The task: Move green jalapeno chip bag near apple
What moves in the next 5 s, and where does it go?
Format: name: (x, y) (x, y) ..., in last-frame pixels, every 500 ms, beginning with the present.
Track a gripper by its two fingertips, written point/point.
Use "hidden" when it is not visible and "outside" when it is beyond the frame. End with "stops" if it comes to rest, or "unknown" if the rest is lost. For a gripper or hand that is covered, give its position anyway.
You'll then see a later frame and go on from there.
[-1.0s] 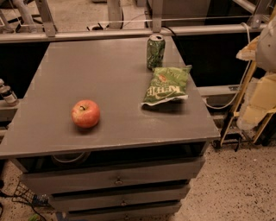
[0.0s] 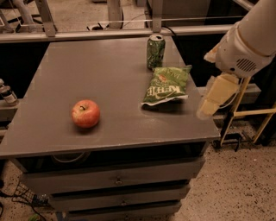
green jalapeno chip bag: (167, 86) (167, 86) (167, 86) (166, 86) (164, 88) (162, 87) (161, 87) (160, 84) (155, 78) (151, 66) (146, 67)
robot gripper: (201, 116)/(206, 57) (183, 116)/(188, 65) (165, 115)/(171, 72) (152, 114)/(158, 78) (147, 110)/(155, 83) (147, 101)/(151, 90) (147, 99)/(151, 92) (147, 92)/(149, 85) (145, 73)/(146, 67) (144, 59)/(144, 54) (139, 61)/(139, 55)

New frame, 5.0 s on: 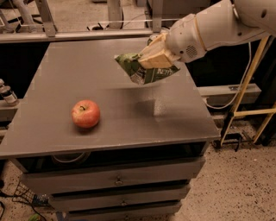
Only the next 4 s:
green jalapeno chip bag: (146, 67) (123, 76) (112, 87) (108, 94) (107, 95) (105, 97) (105, 98) stops
robot gripper: (139, 61)/(139, 55) (118, 69)/(118, 63) (108, 80)/(107, 74) (104, 87)/(103, 82) (103, 87)/(102, 82) (101, 96)/(101, 79) (112, 104)/(110, 77) (128, 111)/(125, 73) (144, 118)/(139, 70)

